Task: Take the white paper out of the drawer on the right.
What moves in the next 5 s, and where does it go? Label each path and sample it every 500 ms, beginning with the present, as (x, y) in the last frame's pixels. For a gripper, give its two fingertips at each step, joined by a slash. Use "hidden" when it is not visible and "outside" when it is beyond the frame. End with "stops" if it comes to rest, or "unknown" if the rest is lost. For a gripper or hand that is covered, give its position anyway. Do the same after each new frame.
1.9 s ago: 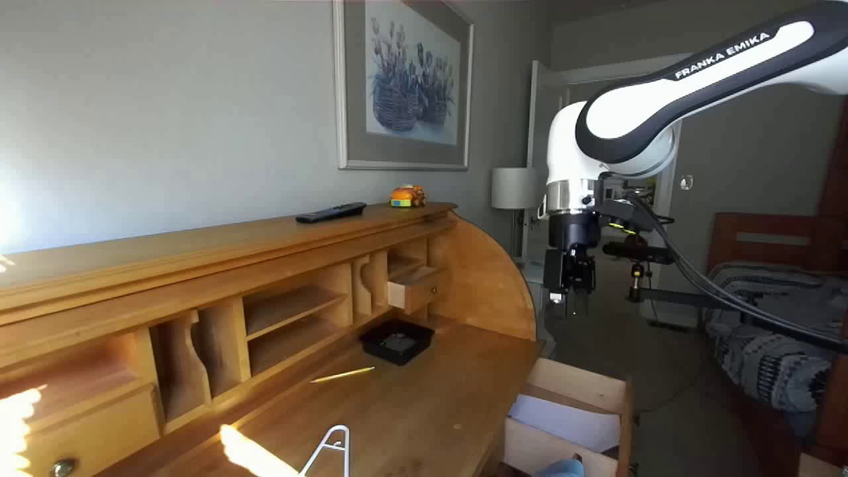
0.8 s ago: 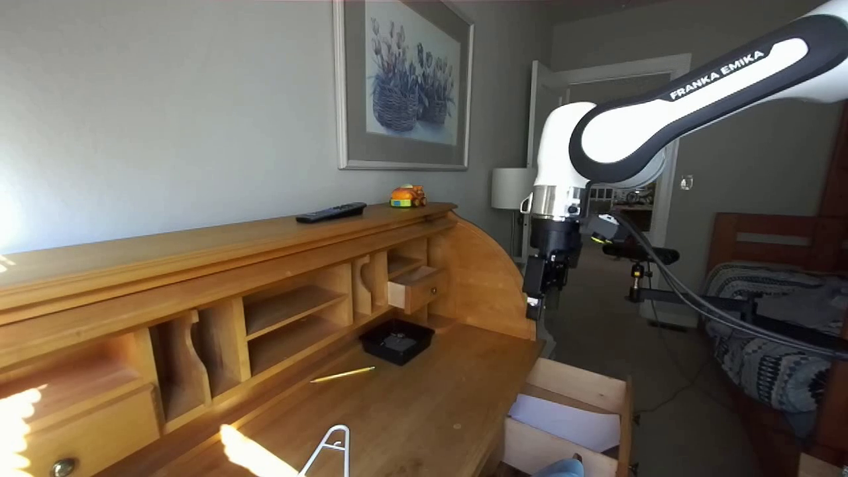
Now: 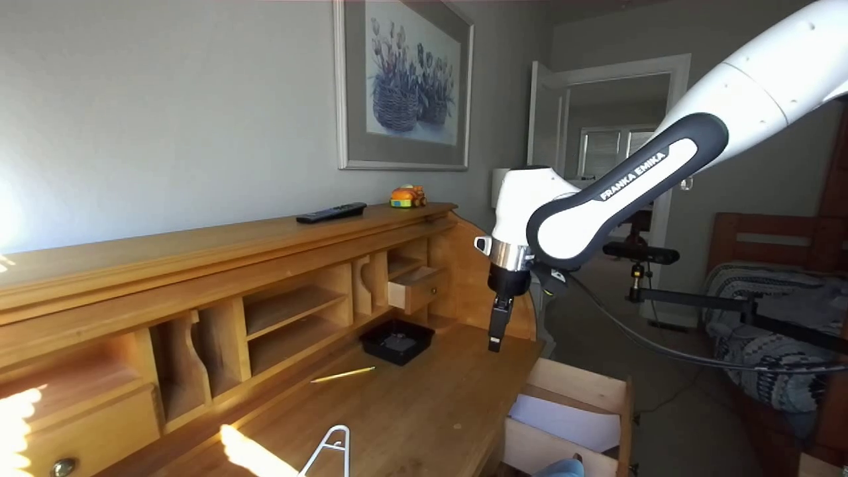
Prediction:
gripper: (499, 326)/(493, 349) (545, 324)/(528, 343) (591, 344)/(563, 359) (597, 356)/(567, 366) (590, 380)/(560, 388) (589, 379)/(559, 387) (577, 396)/(547, 402) (566, 418)/(536, 425) (558, 429)/(528, 433) (552, 438)/(521, 441) (544, 436)/(521, 439)

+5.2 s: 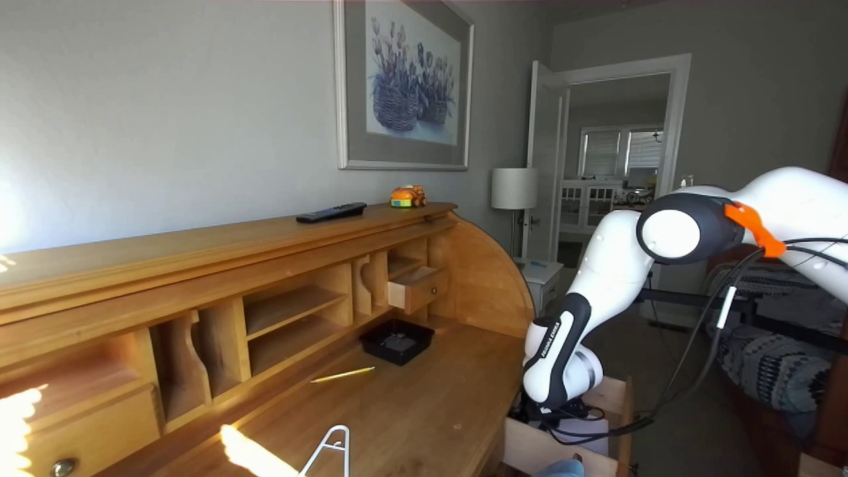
white sheet of paper: (559, 425) (561, 424) (563, 422) (559, 413) (550, 400) (538, 385) (507, 364) (458, 364) (441, 381) (434, 389) (431, 387)
gripper: (540, 437)/(523, 439) (534, 435)/(531, 435) (544, 424)/(540, 424) (562, 422)/(558, 421) (554, 397)/(550, 396) (535, 364)/(532, 363) (500, 350)/(497, 350) (456, 362)/(453, 363) (436, 388)/(434, 391) (425, 390)/(418, 409) (414, 380)/(408, 411)

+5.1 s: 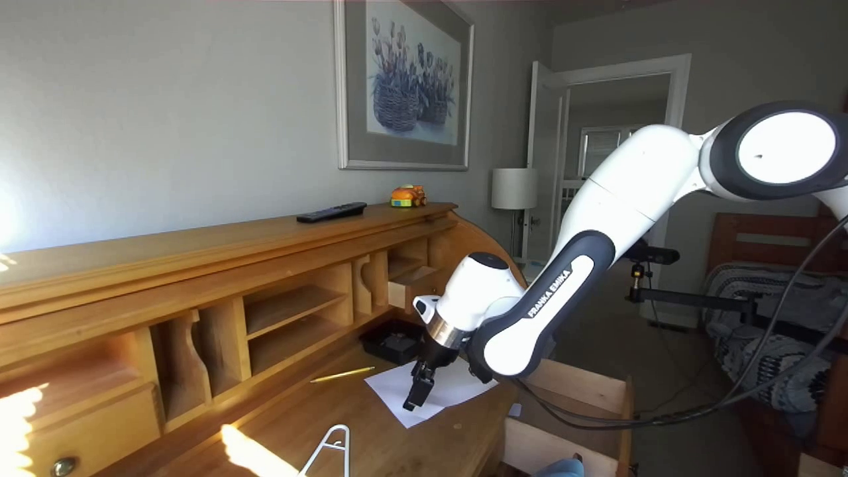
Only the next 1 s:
gripper: (415, 377)/(408, 407) (441, 347)/(424, 367) (477, 332)/(450, 345)

